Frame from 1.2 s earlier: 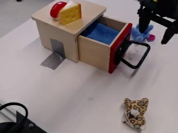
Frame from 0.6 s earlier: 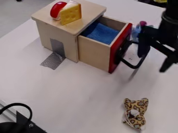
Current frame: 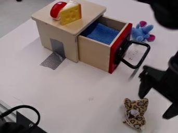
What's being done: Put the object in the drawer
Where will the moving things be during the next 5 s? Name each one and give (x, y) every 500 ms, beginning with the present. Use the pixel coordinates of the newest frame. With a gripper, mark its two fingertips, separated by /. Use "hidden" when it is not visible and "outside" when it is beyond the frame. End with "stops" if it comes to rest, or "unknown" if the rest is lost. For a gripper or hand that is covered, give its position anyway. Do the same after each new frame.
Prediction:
leopard plush toy: (135, 113) (137, 114) (145, 117) (149, 116) (148, 111) (148, 107) (150, 108) (150, 106) (142, 93) (135, 80) (111, 53)
black robot gripper: (141, 98)/(164, 117) (123, 114)/(144, 132) (124, 124)/(138, 132) (122, 123)/(133, 129) (118, 116)/(129, 122) (117, 109)/(128, 117) (127, 103)/(144, 115) (136, 96)/(155, 111) (134, 86)/(149, 97) (132, 76)/(143, 84) (108, 50)/(119, 57)

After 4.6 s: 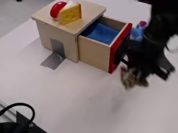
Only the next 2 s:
leopard plush toy: (133, 77) (105, 48) (98, 32) (98, 30) (97, 34)
black robot gripper: (132, 74)/(142, 81) (102, 44)/(113, 51) (93, 29)/(105, 35) (93, 27)/(105, 33) (94, 22)/(112, 27)

